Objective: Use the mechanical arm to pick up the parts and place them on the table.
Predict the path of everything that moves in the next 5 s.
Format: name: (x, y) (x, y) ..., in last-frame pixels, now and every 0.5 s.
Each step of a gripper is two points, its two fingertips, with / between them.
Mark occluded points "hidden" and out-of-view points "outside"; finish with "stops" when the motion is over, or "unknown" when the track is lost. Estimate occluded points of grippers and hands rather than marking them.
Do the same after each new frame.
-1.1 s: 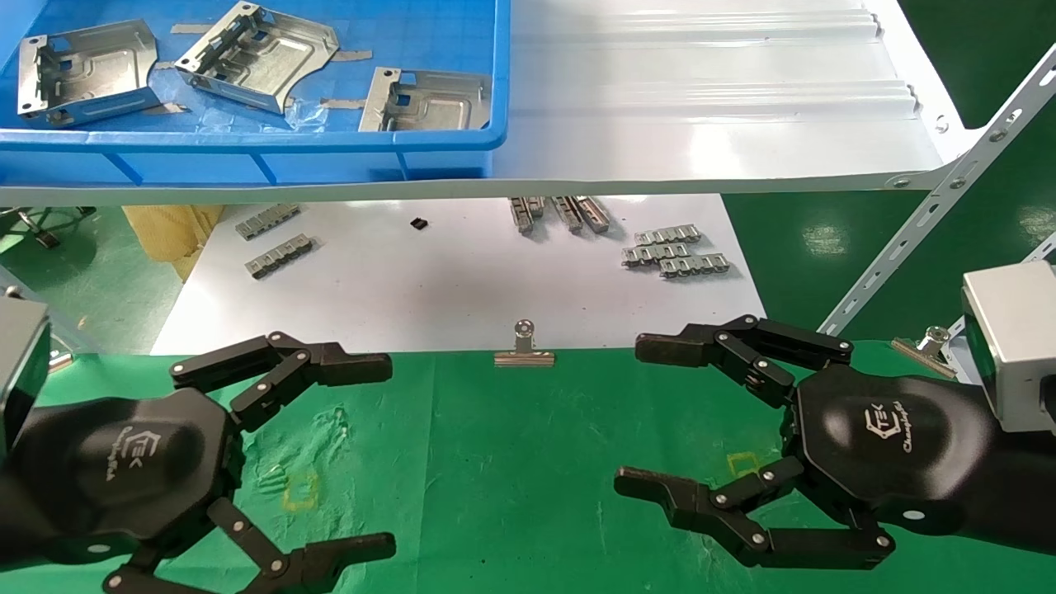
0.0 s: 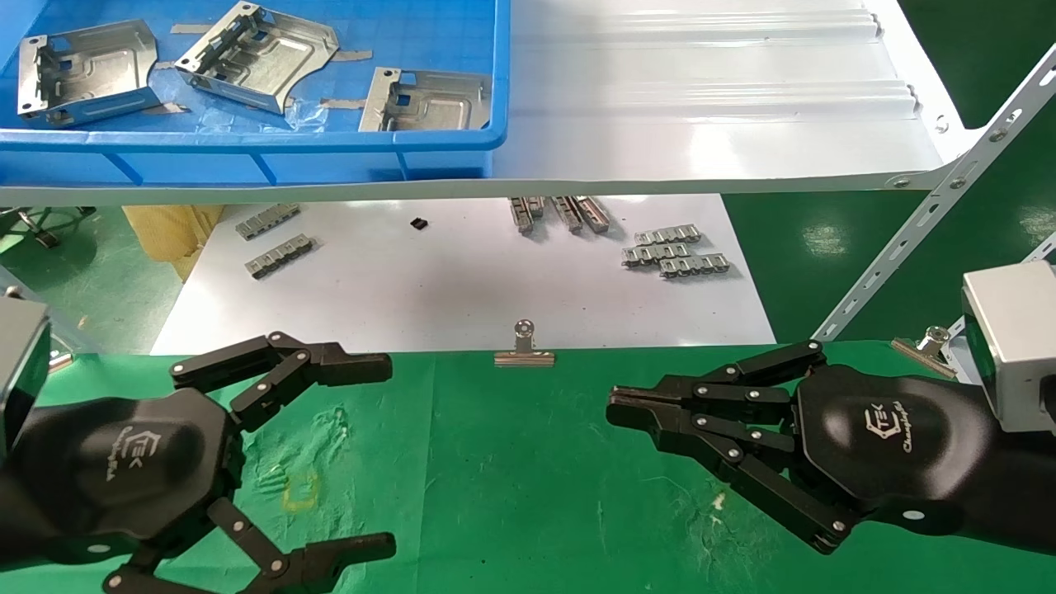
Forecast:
stamped metal bracket plate: (259, 56) (259, 56) (259, 56) (259, 56) (260, 56) (259, 45) (256, 16) (278, 31) (318, 74) (346, 150) (319, 344)
robot's left gripper: (380, 520)/(377, 375) (404, 255)/(377, 158) (343, 36)/outside (268, 17)/outside (242, 26)/(190, 8) (236, 33)/(210, 24) (233, 6)/(223, 3) outside (333, 5)/outside (336, 84)/(332, 73) (328, 303)/(327, 289)
robot's right gripper: (609, 412)/(611, 393) (610, 406)/(610, 399) (610, 406)/(610, 399) (609, 408)/(611, 397) (610, 429)/(616, 379) (620, 466)/(632, 352) (631, 489)/(645, 339) stops

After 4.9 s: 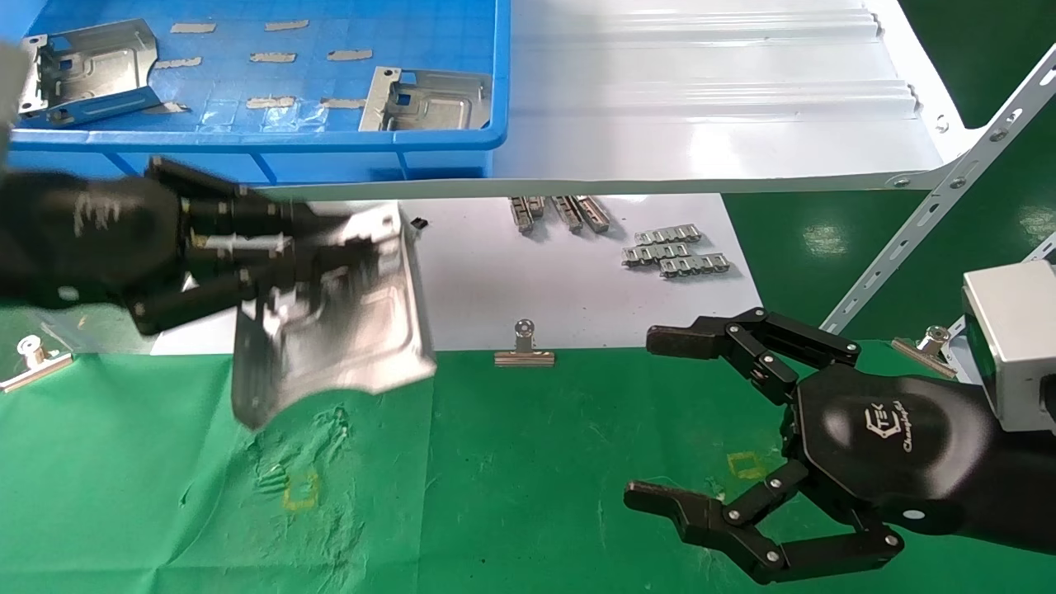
stamped metal bracket plate: (330, 314) (276, 465) (288, 505) (293, 491) stops
robot's left gripper: (334, 259)/(332, 245) (302, 425)/(303, 412) (305, 467)/(307, 455) (306, 452)/(307, 441) (307, 445)/(308, 429) (318, 433)/(314, 394) (321, 445)/(315, 380) (354, 448)/(344, 368) (376, 449)/(364, 359) (381, 470)/(371, 361) (374, 534)/(373, 389)

